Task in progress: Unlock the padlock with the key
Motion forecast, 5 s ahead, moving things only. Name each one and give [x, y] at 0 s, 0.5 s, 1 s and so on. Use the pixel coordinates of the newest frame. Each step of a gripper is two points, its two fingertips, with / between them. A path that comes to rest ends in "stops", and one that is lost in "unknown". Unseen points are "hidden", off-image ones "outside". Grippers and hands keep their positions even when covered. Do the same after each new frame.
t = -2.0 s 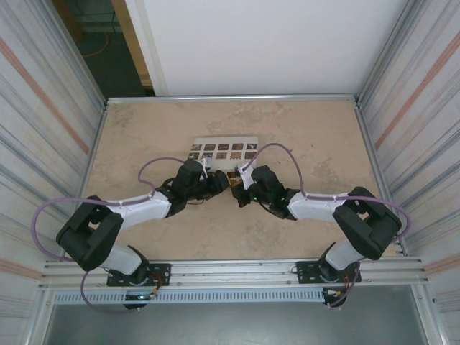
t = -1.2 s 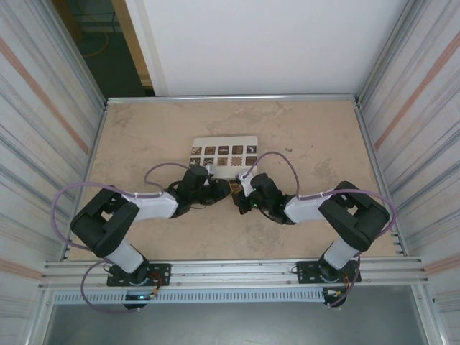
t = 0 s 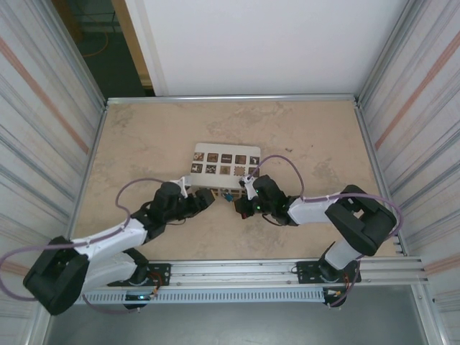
small blue padlock: [228, 197] [228, 201] [225, 201] [225, 201] [226, 201] [225, 201] hidden hidden [222, 198] [218, 201] [216, 202]
small silver key: [233, 201] [233, 205] [230, 206] [229, 206] hidden hidden hidden hidden [224, 203] [218, 205] [216, 206]
robot's left gripper: [207, 202]/[216, 197] [202, 209]/[209, 201] [209, 208]/[214, 201] [216, 207]/[220, 201] [222, 207]/[225, 202] [224, 204]/[225, 200] [224, 201]/[225, 198] [225, 200]/[226, 198] [221, 198]/[221, 197] [213, 201]/[213, 199] [213, 201]/[213, 199]
robot's right gripper: [234, 203]/[234, 203] [233, 208]/[233, 208] [229, 210]/[229, 210] [228, 209]/[228, 209] [228, 209]/[228, 209] [227, 208]/[227, 208] [227, 208]/[227, 208] [225, 209]/[229, 210] [233, 207]/[241, 204] [232, 215]/[237, 203] [224, 213]/[227, 202]

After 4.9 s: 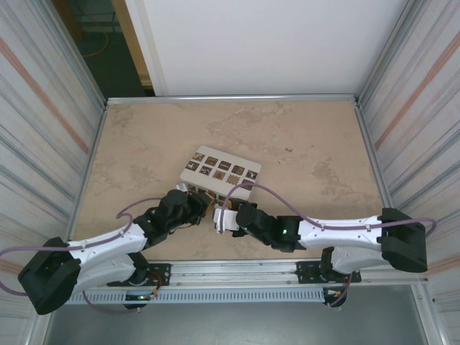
white tin box with picture squares: [220, 177] [220, 177] [220, 177] [220, 177] [220, 177] [221, 176] [223, 176] [226, 175] [234, 173] [236, 171] [238, 170]
small blue padlock: [216, 202] hidden hidden hidden hidden hidden hidden [227, 202] [240, 198] [244, 196] [246, 194]
small silver key: [216, 206] hidden hidden hidden hidden hidden hidden [231, 206] hidden hidden hidden
robot's left gripper: [213, 201]/[213, 199] [213, 201]/[213, 199] [213, 200]/[213, 199] [213, 200]/[213, 199] [212, 200]/[213, 198] [213, 199]/[214, 198] [219, 205]/[220, 203] [219, 211]/[224, 201] [203, 195]/[213, 186] [183, 187]/[196, 177] [193, 181]/[208, 172]
robot's right gripper: [225, 214]/[227, 203] [218, 210]/[220, 202] [216, 208]/[217, 203] [217, 204]/[218, 202] [217, 203]/[218, 202] [218, 202]/[218, 202] [223, 208]/[223, 208] [229, 207]/[230, 207] [242, 204]/[243, 204] [248, 203]/[248, 203] [249, 201]/[249, 201]

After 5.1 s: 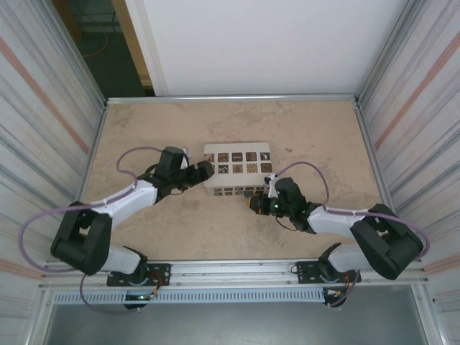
white tin box with picture squares: [238, 170] [239, 169] [239, 169] [238, 169] [234, 167] [229, 165] stops
small blue padlock: [247, 194] [247, 195] [239, 198] [239, 197] [238, 194] [238, 191] [237, 190] [237, 190] hidden hidden hidden
robot's left gripper: [197, 179]/[212, 171] [203, 178]/[217, 171] [203, 180]/[216, 174] [203, 190]/[216, 183] [199, 195]/[213, 189] [198, 180]/[209, 177] [214, 169]/[219, 168] [221, 170]/[223, 170] stops
robot's right gripper: [249, 201]/[249, 201] [252, 201]/[255, 202] [254, 199]/[262, 201] [250, 187]/[260, 186] [248, 175]/[258, 173] [249, 183]/[263, 180] [240, 190]/[253, 186] [235, 188]/[246, 186] [233, 189]/[243, 187] [230, 188]/[239, 185] [229, 186]/[236, 184]

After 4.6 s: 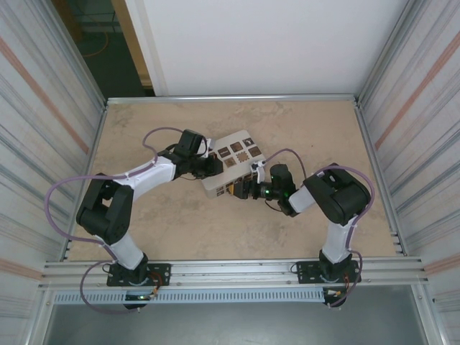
small blue padlock: hidden hidden hidden [237, 192] [241, 193] [242, 191] [244, 183] [249, 175] [258, 172] [261, 175] [265, 178]
small silver key: hidden hidden [231, 196] [235, 198] [239, 200] [239, 197] [240, 188] [245, 180] [254, 177] [259, 179] [263, 182]
robot's left gripper: [222, 170]/[224, 170] [223, 171]/[224, 170] [223, 171]/[224, 171] [223, 171]/[223, 171] [223, 174]/[223, 174] [224, 177]/[224, 177] [223, 178]/[224, 178] [223, 178]/[224, 178] [219, 181]/[224, 180] [207, 178]/[215, 176] [178, 167]/[193, 165]
robot's right gripper: [230, 187]/[238, 185] [229, 187]/[236, 185] [232, 188]/[236, 186] [236, 186]/[237, 186] [240, 187]/[241, 187] [243, 184]/[243, 184] [245, 175]/[246, 175] [251, 168]/[252, 168] [260, 165]/[260, 165] [266, 168]/[266, 168] [268, 170]/[268, 170]

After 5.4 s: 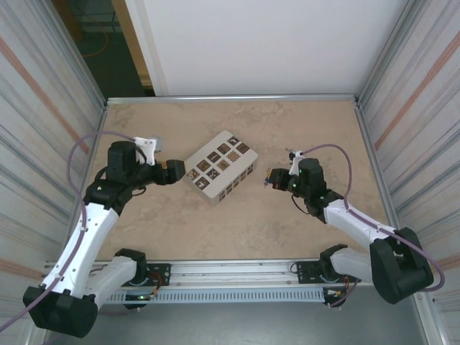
small blue padlock: [267, 180] [270, 186] [272, 193] [272, 207] [267, 226] [259, 231] [257, 234] stops
small silver key: [266, 184] [268, 191] [271, 198] [271, 212] [266, 232] [259, 237] [256, 241] stops
robot's left gripper: [167, 164]/[185, 165] [164, 179]/[186, 188] [159, 174]/[182, 184] [158, 176]/[181, 187] [157, 176]/[181, 188] [159, 176]/[182, 189] [159, 177]/[182, 189] [159, 177]/[182, 190] [158, 178]/[181, 190] stops
robot's right gripper: [270, 172]/[270, 172] [273, 176]/[273, 176] [275, 180]/[276, 180] [272, 196]/[272, 196] [266, 219]/[267, 219] [258, 224]/[258, 224] [254, 228]/[254, 228] [254, 229]/[254, 229] [254, 229]/[255, 229] [254, 225]/[259, 226] [262, 211]/[271, 212]

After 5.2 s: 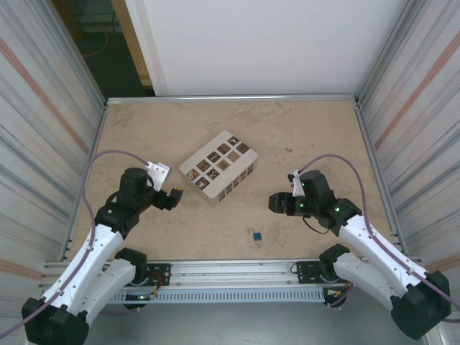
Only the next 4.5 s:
robot's left gripper: [154, 177]/[178, 189] [149, 168]/[175, 177] [135, 162]/[164, 165] [133, 166]/[161, 166] [130, 172]/[158, 170] [130, 173]/[157, 170] [130, 173]/[157, 170] [130, 174]/[157, 172] [131, 174]/[158, 172] [128, 176]/[154, 174]
robot's right gripper: [269, 202]/[281, 203] [277, 190]/[295, 191] [297, 179]/[322, 181] [316, 179]/[344, 183] [314, 183]/[340, 188] [316, 173]/[340, 178] [314, 166]/[338, 170] [306, 166]/[329, 168] [306, 155]/[328, 157] [306, 157]/[329, 159]

